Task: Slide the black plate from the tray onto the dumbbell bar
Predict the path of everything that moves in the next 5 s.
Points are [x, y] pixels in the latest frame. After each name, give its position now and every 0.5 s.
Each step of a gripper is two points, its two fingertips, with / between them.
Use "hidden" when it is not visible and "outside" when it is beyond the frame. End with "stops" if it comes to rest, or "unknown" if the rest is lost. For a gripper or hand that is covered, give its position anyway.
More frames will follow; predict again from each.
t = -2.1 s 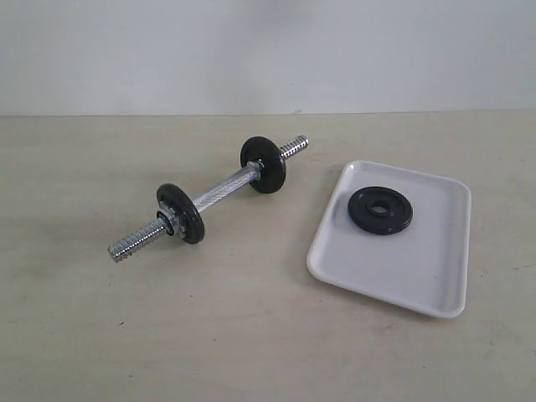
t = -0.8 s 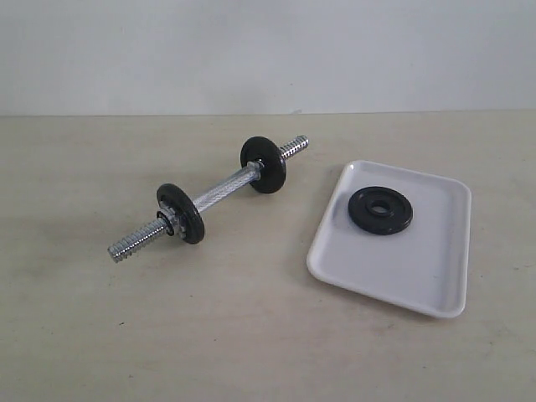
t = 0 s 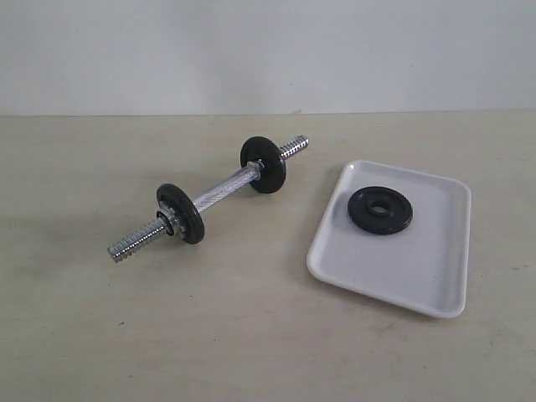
chrome dumbbell bar with two plates: [219, 190] [219, 190] [219, 190] [219, 190] [219, 190] [219, 190] [219, 191] [213, 188] [213, 185] [206, 193] [199, 199]
robot's left gripper: outside [14, 22]/[67, 32] [77, 100]/[124, 117] [76, 142]/[121, 160] [77, 149]/[121, 168] [81, 158]/[124, 177] [84, 161]/[125, 179] [94, 168]/[114, 177] [96, 172]/[109, 177] [97, 173]/[110, 179] [89, 183]/[101, 189]

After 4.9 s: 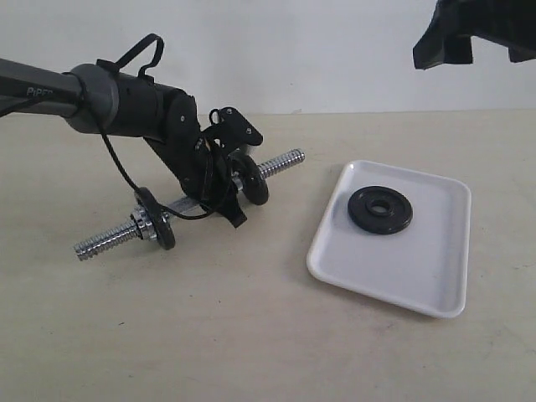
chrome dumbbell bar with two plates: [198, 200] [203, 193] [205, 192] [205, 191] [206, 191] [206, 197] [207, 203] [208, 204] [209, 205] stops
robot's left gripper: [90, 182]/[102, 189] [86, 168]/[98, 174] [88, 162]/[101, 168] [88, 162]/[101, 168] [88, 162]/[101, 168] [95, 162]/[107, 168] [99, 180]/[111, 185] [100, 179]/[112, 185] [100, 179]/[112, 184] [105, 178]/[117, 183] [106, 175]/[118, 181]
robot's right gripper: outside outside outside [490, 155]/outside [463, 183]/[534, 188] [457, 201]/[527, 206] [453, 215]/[521, 220] stops

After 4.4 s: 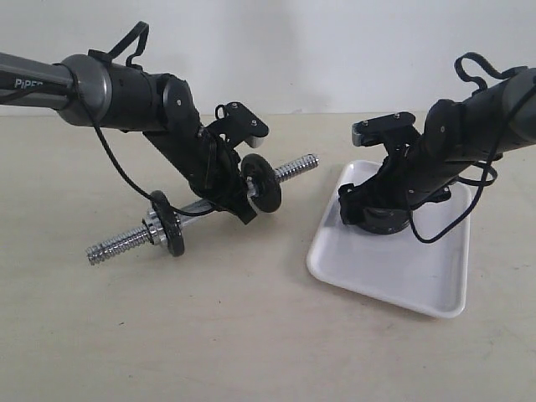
chrome dumbbell bar with two plates: [211, 205] [212, 204] [213, 203] [213, 203] [213, 203] [214, 203] [220, 170] [210, 188] [210, 188] [210, 188] [210, 194]
robot's left gripper: [103, 178]/[115, 183] [106, 175]/[118, 181] [106, 175]/[118, 181] [106, 175]/[118, 181] [106, 175]/[118, 181] [106, 175]/[118, 181] [95, 131]/[108, 137] [94, 149]/[107, 155] stops
robot's right gripper: [452, 217]/[519, 222] [452, 218]/[519, 223] [452, 219]/[519, 224] [452, 220]/[519, 225] [451, 220]/[519, 225] [451, 220]/[519, 225] [451, 221]/[519, 226] [451, 221]/[519, 226] [449, 224]/[516, 228] [449, 225]/[516, 229] [455, 229]/[512, 233]

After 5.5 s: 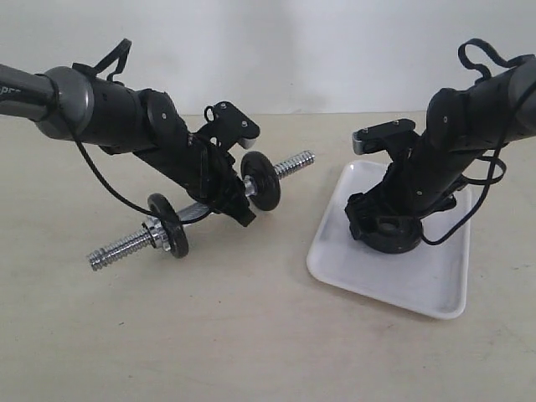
chrome dumbbell bar with two plates: [210, 205] [210, 205] [213, 202] [209, 203] [204, 205] [199, 207] [199, 207] [199, 208] [199, 209] [207, 179] [215, 139]
robot's left gripper: [102, 175]/[115, 180] [103, 174]/[115, 179] [103, 169]/[115, 175] [102, 170]/[115, 175] [97, 171]/[110, 176] [91, 175]/[104, 180] [91, 175]/[104, 180] [91, 176]/[105, 181] [92, 176]/[106, 181] [92, 176]/[106, 181] [68, 100]/[84, 106]

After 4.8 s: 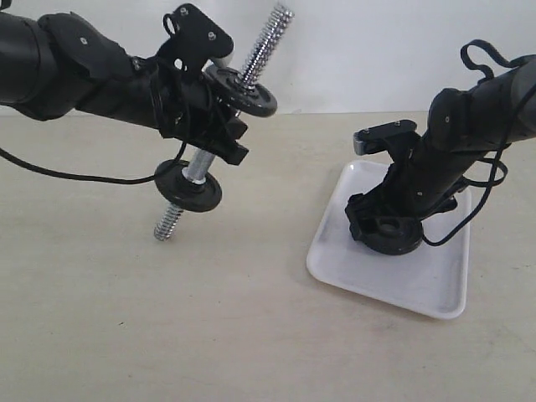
chrome dumbbell bar with two plates: [218, 134] [210, 147] [209, 149] [211, 154] [213, 157] [214, 159] [214, 162] [215, 165] [215, 168] stops
loose black weight plate: [390, 230] [389, 229] [389, 212] [391, 156] [396, 95] [399, 51] [390, 44] [382, 36] [372, 48] [363, 61] [345, 63]
robot's left gripper: [78, 124]/[93, 131] [72, 106]/[87, 113] [73, 107]/[88, 114] [78, 114]/[93, 122] [80, 117]/[95, 125] [81, 118]/[96, 126] [84, 122]/[98, 130] [87, 125]/[101, 133] [88, 126]/[101, 134] [90, 128]/[103, 137] [91, 129]/[104, 138]
robot's right gripper: [458, 234]/[516, 237] [457, 233]/[515, 237] [456, 224]/[514, 230] [477, 145]/outside [479, 114]/outside [525, 5]/outside outside [462, 17]/[511, 21] [497, 31]/[523, 43] [488, 50]/[513, 63] [464, 50]/[488, 61]

